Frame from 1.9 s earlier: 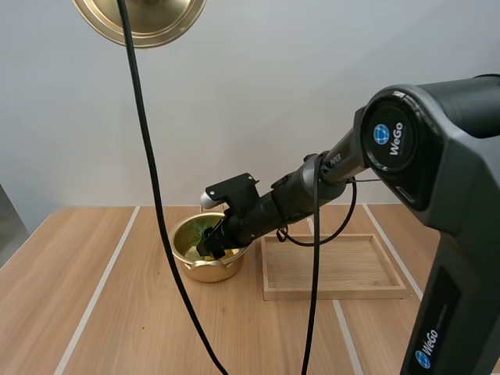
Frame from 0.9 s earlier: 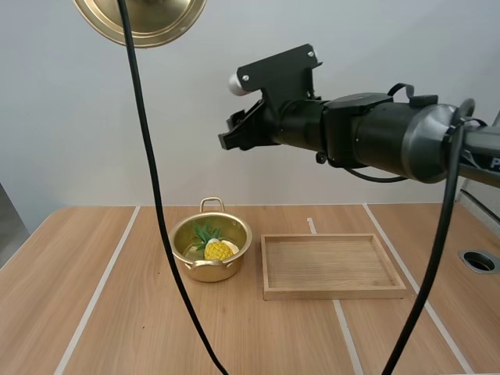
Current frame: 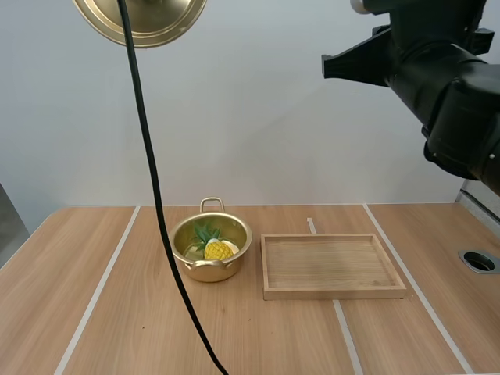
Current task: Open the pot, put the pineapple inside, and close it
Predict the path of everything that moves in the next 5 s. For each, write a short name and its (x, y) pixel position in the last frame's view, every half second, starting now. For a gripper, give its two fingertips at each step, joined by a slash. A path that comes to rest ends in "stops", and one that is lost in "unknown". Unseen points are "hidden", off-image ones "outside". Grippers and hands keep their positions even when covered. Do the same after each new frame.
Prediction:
gold pot lid with black knob: (139, 0) (154, 39) (168, 79) (183, 118) (193, 162) (203, 206) (202, 217) (201, 228) (209, 233) (217, 234) (214, 234)
left gripper: outside outside outside (171, 111)/(190, 112) (182, 156)/(200, 157) (193, 201)/(209, 202) (193, 211)/(209, 213) (192, 222)/(208, 224) (201, 227)/(216, 229) (208, 227)/(224, 231) (205, 228)/(221, 231)
right gripper: (324, 66)/(406, 57) (329, 89)/(415, 84) (334, 112)/(423, 112) (339, 135)/(431, 139) stops

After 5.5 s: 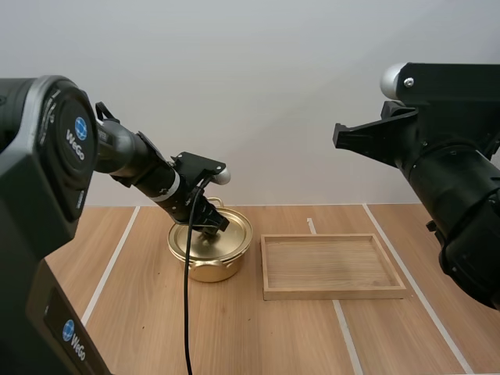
left gripper: (202, 228)/(218, 231) (201, 228)/(219, 231) (193, 210)/(227, 217) (172, 145)/(210, 155) (145, 89)/(218, 92) (83, 119)/(202, 123) (67, 200)/(193, 211) (63, 223)/(187, 242) (77, 250)/(190, 268) (94, 282)/(194, 298) (100, 296)/(195, 314)
right gripper: (336, 136)/(429, 140) (336, 136)/(429, 140) (336, 136)/(429, 140) (336, 136)/(429, 140) (343, 109)/(441, 114) (348, 107)/(451, 111) (338, 160)/(435, 162) (331, 216)/(424, 218) (330, 232)/(422, 235) (330, 239)/(421, 242) (330, 241)/(420, 245)

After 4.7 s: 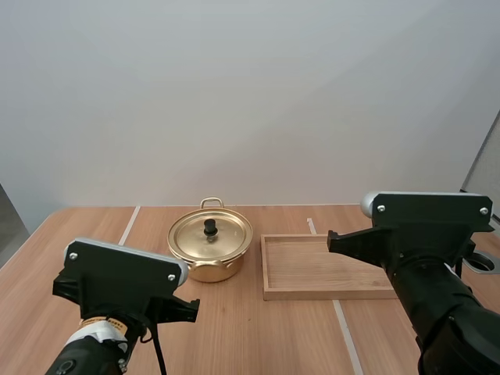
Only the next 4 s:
left gripper: (102, 295)/(196, 310) (99, 298)/(194, 317) (96, 301)/(193, 324) stops
right gripper: (330, 241)/(420, 245) (330, 241)/(420, 245) (330, 241)/(420, 245) (330, 241)/(420, 245) (330, 241)/(420, 245) (329, 261)/(420, 253) (314, 268)/(405, 261) (307, 288)/(397, 286) (309, 302)/(401, 304)

